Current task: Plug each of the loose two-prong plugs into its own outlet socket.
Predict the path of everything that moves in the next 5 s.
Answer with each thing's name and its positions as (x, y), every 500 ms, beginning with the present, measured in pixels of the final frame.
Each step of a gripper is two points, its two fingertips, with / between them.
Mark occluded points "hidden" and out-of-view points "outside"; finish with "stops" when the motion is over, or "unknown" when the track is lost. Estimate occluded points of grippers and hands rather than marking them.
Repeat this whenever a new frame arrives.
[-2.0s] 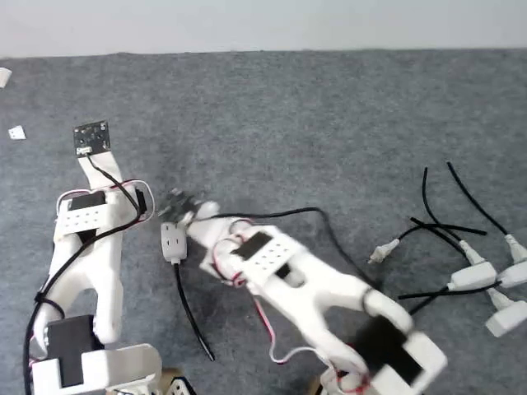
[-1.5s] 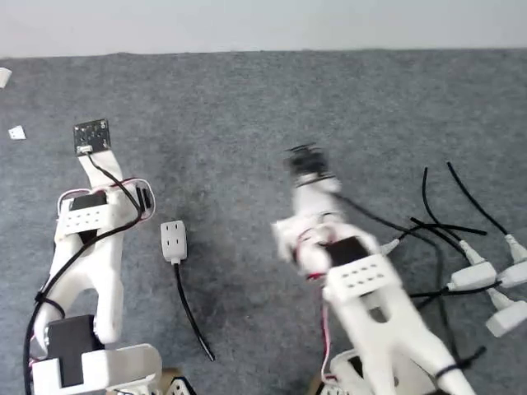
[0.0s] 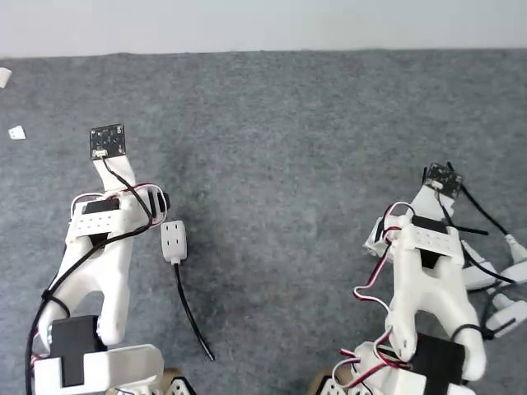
white two-prong plug with black cord: (382, 246) (376, 235) (376, 237) (380, 234) (375, 223) (376, 228) (371, 230) (343, 225) (314, 219) (312, 221) (315, 226)
right gripper: (380, 241)/(400, 256) (379, 231)/(399, 244) (381, 229)/(394, 244) (384, 226)/(394, 239) (381, 216)/(390, 230) (379, 220)/(389, 232) (371, 223)/(382, 232) (340, 225)/(351, 224) (309, 227)/(319, 216) (307, 227)/(319, 217) (310, 231)/(324, 222)

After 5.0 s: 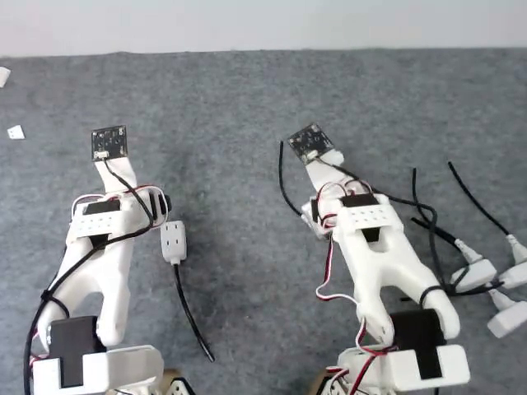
white two-prong plug with black cord: (315, 226) (301, 229) (301, 229) (301, 229) (301, 229) (303, 233) (300, 219) (279, 218) (253, 221) (236, 222) (230, 221)
left gripper: (125, 236)/(157, 230) (125, 236)/(157, 230) (125, 236)/(157, 230) (125, 236)/(157, 230) (125, 236)/(157, 230) (125, 236)/(157, 230) (126, 235)/(158, 228) (136, 238)/(165, 236) (149, 242)/(174, 245) (157, 245)/(179, 252) (155, 247)/(177, 254)
right gripper: (310, 231)/(324, 222) (295, 235)/(310, 225) (295, 234)/(310, 223) (295, 233)/(310, 222) (294, 232)/(308, 222) (293, 230)/(305, 222) (293, 222)/(305, 213) (273, 222)/(285, 213) (247, 226)/(260, 216) (230, 227)/(243, 217) (224, 226)/(237, 216)

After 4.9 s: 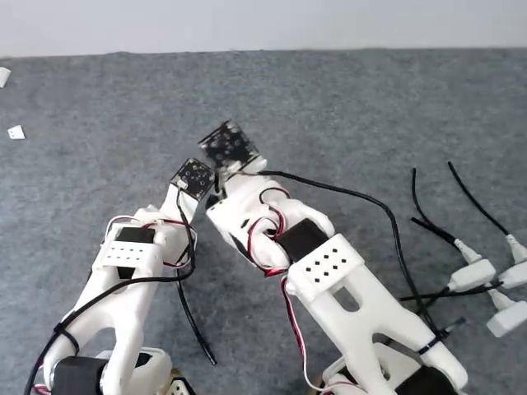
white two-prong plug with black cord: (233, 221) (220, 221) (208, 220) (193, 223) (181, 224) (177, 224) (184, 224) (268, 241) (278, 244) stops
left gripper: (157, 246)/(179, 254) (144, 252)/(167, 253) (130, 258)/(154, 252) (107, 260)/(126, 246) (96, 260)/(112, 242) (95, 260)/(110, 241) (100, 258)/(118, 242) (104, 258)/(125, 244) stops
right gripper: (226, 226)/(240, 216) (214, 225)/(227, 216) (201, 224)/(215, 216) (187, 226)/(201, 219) (175, 227)/(189, 220) (170, 227)/(184, 220) (177, 227)/(191, 221) (260, 235)/(274, 230) (265, 237)/(282, 231) (273, 236)/(292, 230) (274, 239)/(292, 233)

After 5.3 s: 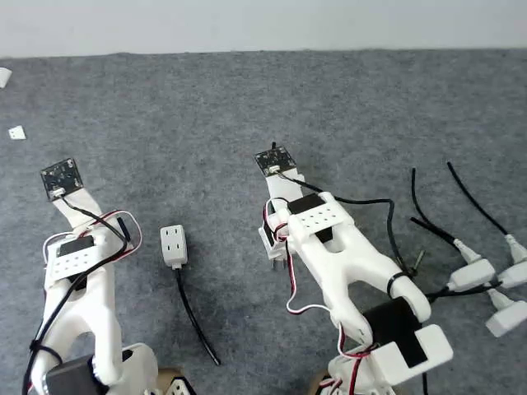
right gripper: (269, 244)/(287, 239) (269, 241)/(287, 238) (268, 237)/(284, 235) stops

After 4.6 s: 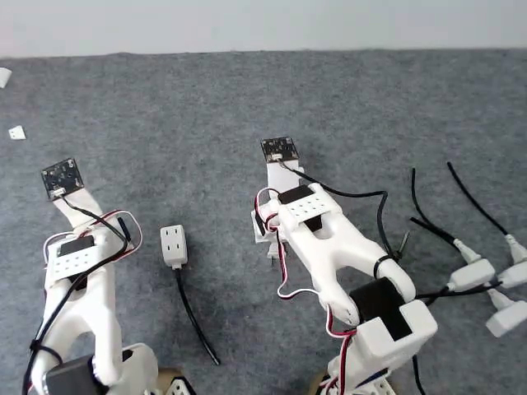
white two-prong plug with black cord: (275, 245) (276, 245) (278, 245) (279, 244) (265, 252) (253, 259) (252, 264) (244, 267) (227, 246) (209, 225) (189, 225)
white outlet socket with black cord: (174, 247) (174, 247) (174, 247) (174, 247) (174, 247) (177, 246) (188, 244) stops
left gripper: (105, 258)/(126, 244) (105, 258)/(126, 244) (105, 258)/(126, 244) (105, 258)/(126, 244) (117, 256)/(140, 248) (135, 254)/(158, 254) (167, 252)/(186, 266) (164, 250)/(179, 265) (135, 247)/(153, 249) (105, 244)/(128, 234) (101, 245)/(124, 234)
right gripper: (265, 237)/(282, 234) (266, 235)/(282, 232) (267, 234)/(282, 231) (268, 232)/(282, 230) (256, 249)/(270, 242) (247, 264)/(259, 253) (247, 269)/(258, 258) (239, 271)/(250, 261) (221, 250)/(233, 241) (203, 228)/(217, 221) (182, 228)/(196, 221)

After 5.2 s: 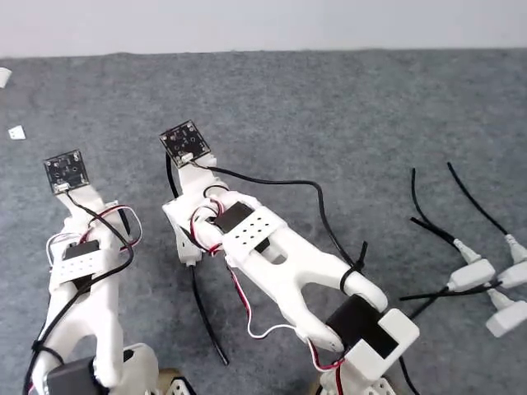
white two-prong plug with black cord: (189, 225) (192, 225) (194, 225) (195, 226) (195, 227) (194, 228) (191, 231) (190, 232) (190, 233) (189, 235) (185, 236)
right gripper: (182, 228)/(196, 221) (186, 228)/(200, 221) (188, 229)/(202, 221) (188, 229)/(202, 222) (189, 230)/(203, 223) (188, 233)/(202, 224) (186, 237)/(198, 226) (185, 238)/(197, 227) (185, 240)/(196, 229) (184, 244)/(195, 231) (181, 252)/(195, 240)

